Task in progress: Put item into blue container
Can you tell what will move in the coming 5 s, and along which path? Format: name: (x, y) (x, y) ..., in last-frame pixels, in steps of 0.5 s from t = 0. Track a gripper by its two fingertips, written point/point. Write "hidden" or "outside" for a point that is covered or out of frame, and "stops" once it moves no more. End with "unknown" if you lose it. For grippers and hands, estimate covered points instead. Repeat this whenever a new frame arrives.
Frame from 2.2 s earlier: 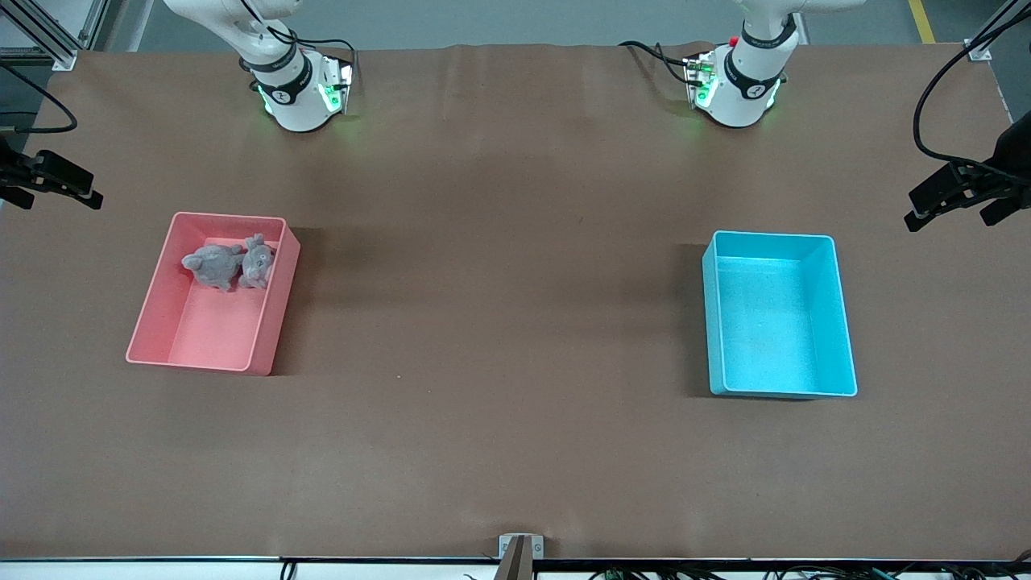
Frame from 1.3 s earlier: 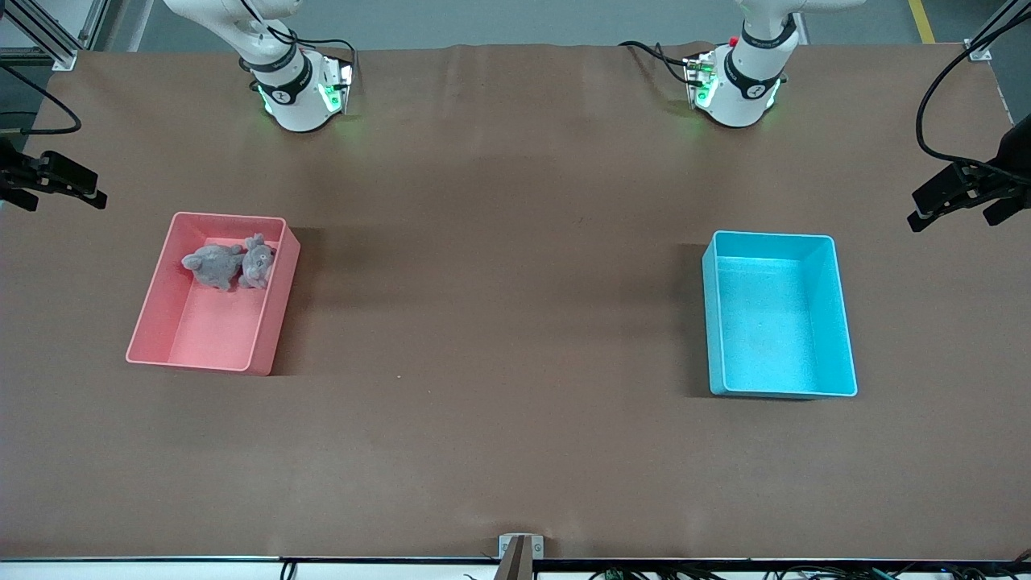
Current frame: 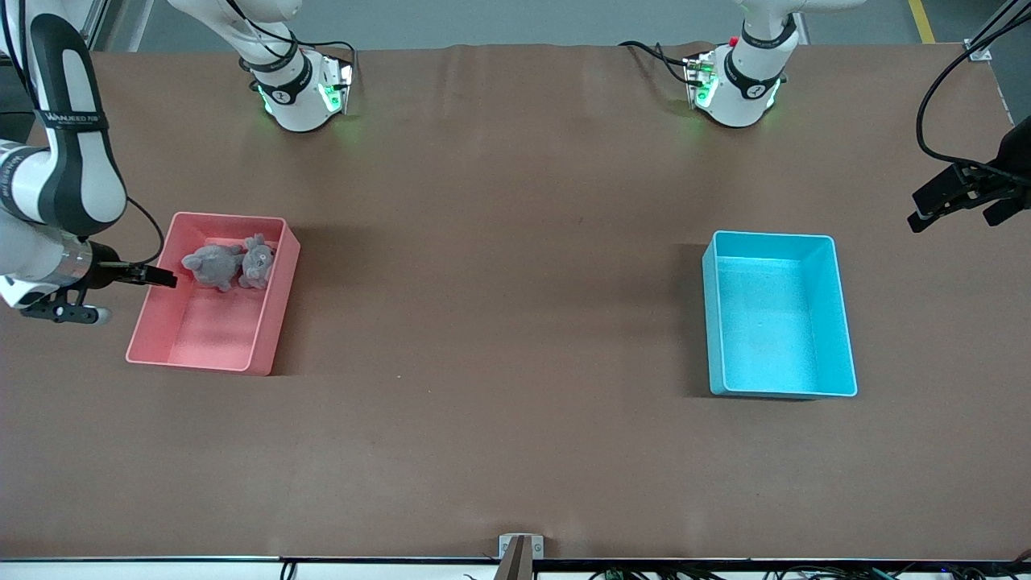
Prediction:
larger gray plush toy: (213, 266) (213, 266) (213, 266) (217, 266) (220, 265) (222, 264) (225, 264) (228, 262) (225, 258) (203, 251) (283, 256)
robot's right gripper: (127, 278)/(171, 282) (169, 265)/(206, 273) (182, 261)/(218, 269) (201, 262)/(235, 272) (205, 263)/(238, 272) (208, 260)/(239, 269) (213, 258)/(240, 266) (224, 260)/(235, 263) (227, 259)/(233, 260) (188, 252)/(195, 254) (251, 254)/(258, 258)

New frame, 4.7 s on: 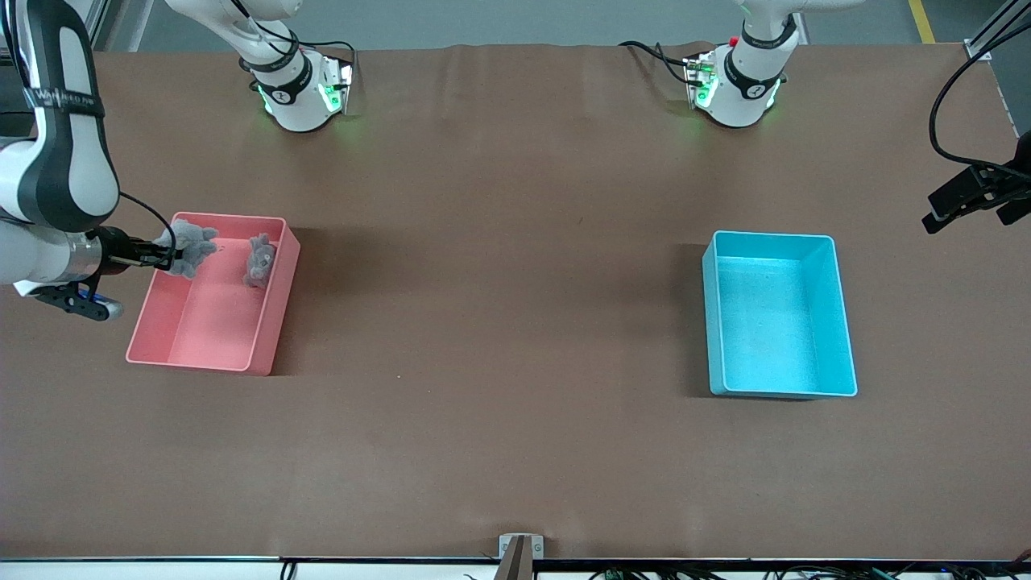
larger gray plush toy: (187, 248) (327, 259) (471, 286) (523, 306) (524, 306) (524, 306) (524, 306) (524, 306) (524, 306) (524, 306) (538, 320)
robot's left gripper: (929, 228)/(999, 219) (936, 230)/(1005, 220) (931, 242)/(993, 231) (803, 259)/(858, 247) (681, 299)/(731, 284) (612, 320)/(656, 300) (535, 322)/(575, 301) (512, 315)/(547, 294) (504, 307)/(537, 285) (507, 302)/(526, 288) (523, 313)/(532, 306)
robot's right gripper: (173, 250)/(180, 252) (307, 259)/(313, 264) (466, 279)/(471, 284) (511, 296)/(518, 305) (479, 295)/(505, 327) (351, 298)/(389, 327) (188, 282)/(215, 317) (194, 254)/(213, 288) (232, 251)/(249, 284) (250, 250)/(267, 283) (256, 247)/(275, 279)

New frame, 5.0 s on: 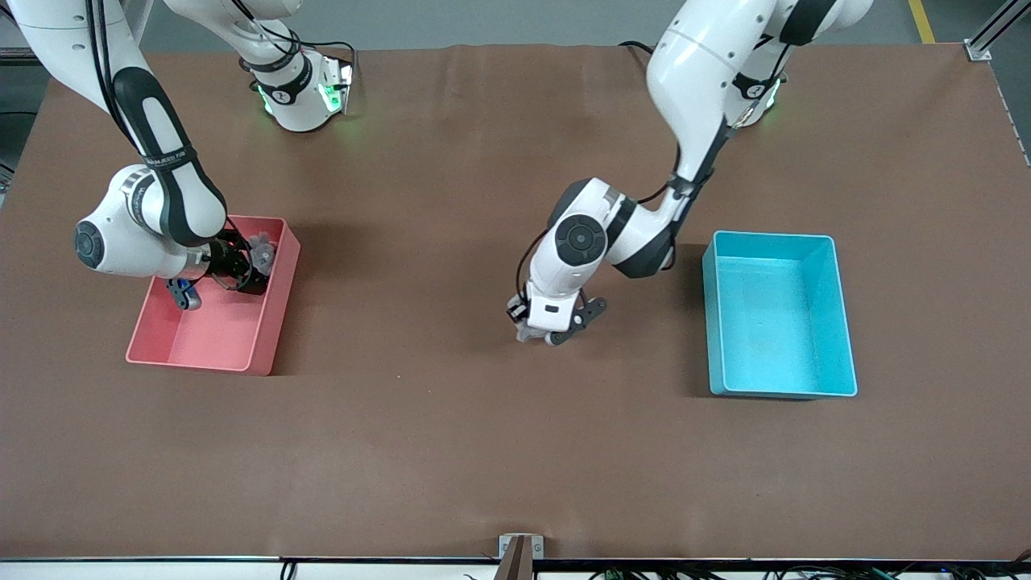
larger gray plush toy: (538, 321) (666, 311) (793, 301) (787, 312) (781, 324) (775, 334) stops
smaller gray and white plush toy: (258, 261) (259, 259) (259, 256) (277, 259) (294, 262) (332, 265) (480, 274) (522, 285) (518, 293) stops
robot's left gripper: (525, 313)/(534, 307) (661, 299)/(670, 293) (782, 291)/(792, 287) (780, 321)/(790, 318) (770, 320)/(779, 318) (762, 320)/(777, 317) (766, 322)/(807, 312) (769, 303)/(817, 292) (692, 297)/(736, 279) (612, 307)/(649, 279) (546, 327)/(575, 296)
robot's right gripper: (256, 247)/(275, 279) (262, 248)/(278, 273) (268, 254)/(277, 266) (261, 258)/(267, 266) (208, 256)/(216, 265) (331, 268)/(338, 279) (500, 273)/(504, 284) (523, 285)/(527, 296) (499, 283)/(519, 316) (365, 301)/(404, 327) (193, 308)/(244, 315)

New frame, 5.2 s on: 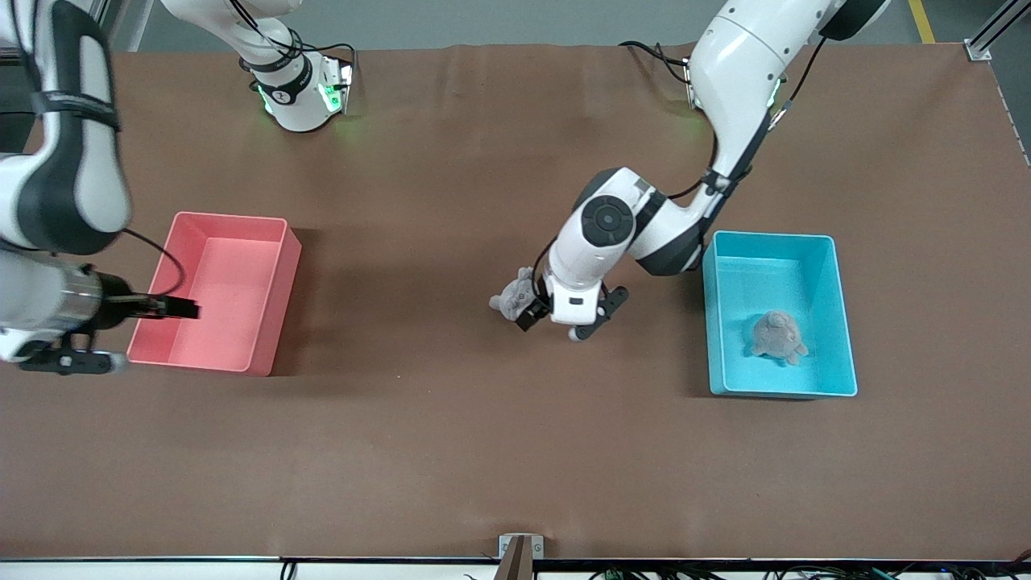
smaller gray and white plush toy: (517, 295) (517, 296) (517, 298) (517, 300) (520, 303) (517, 314) (588, 331) (656, 320) (702, 301) (749, 281) (757, 279)
robot's left gripper: (528, 324)/(558, 296) (495, 295)/(529, 275) (505, 295)/(543, 281) (501, 302)/(539, 288) (502, 309)/(538, 296) (514, 318)/(534, 310) (585, 344)/(597, 336) (710, 318)/(724, 310) (797, 285)/(812, 280) (772, 285)/(785, 282) (755, 288)/(776, 284)
robot's right gripper: (144, 310)/(196, 312) (63, 307)/(122, 306) (62, 302)/(123, 304) (67, 302)/(127, 303) (68, 286)/(127, 287) (52, 260)/(113, 262) (49, 219)/(110, 220) (51, 204)/(112, 204) (52, 207)/(114, 206) (46, 204)/(109, 204) (54, 200)/(117, 197)

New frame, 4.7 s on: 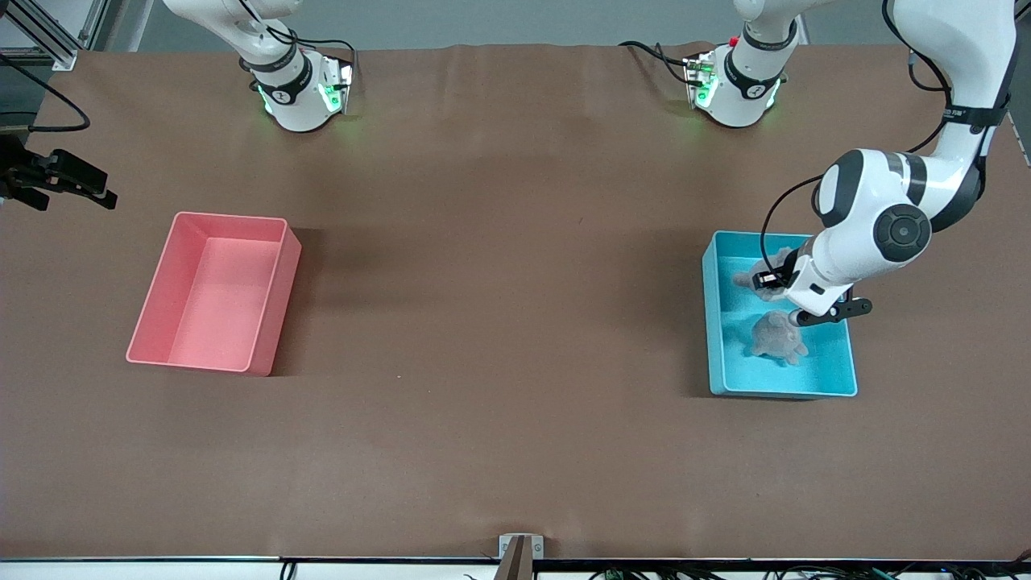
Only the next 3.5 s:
robot's left gripper: (767, 285)/(779, 282) (752, 291)/(783, 284) (785, 288)/(832, 277) (870, 253)/(926, 241) (941, 211)/(1004, 198) (933, 227)/(996, 217) stops

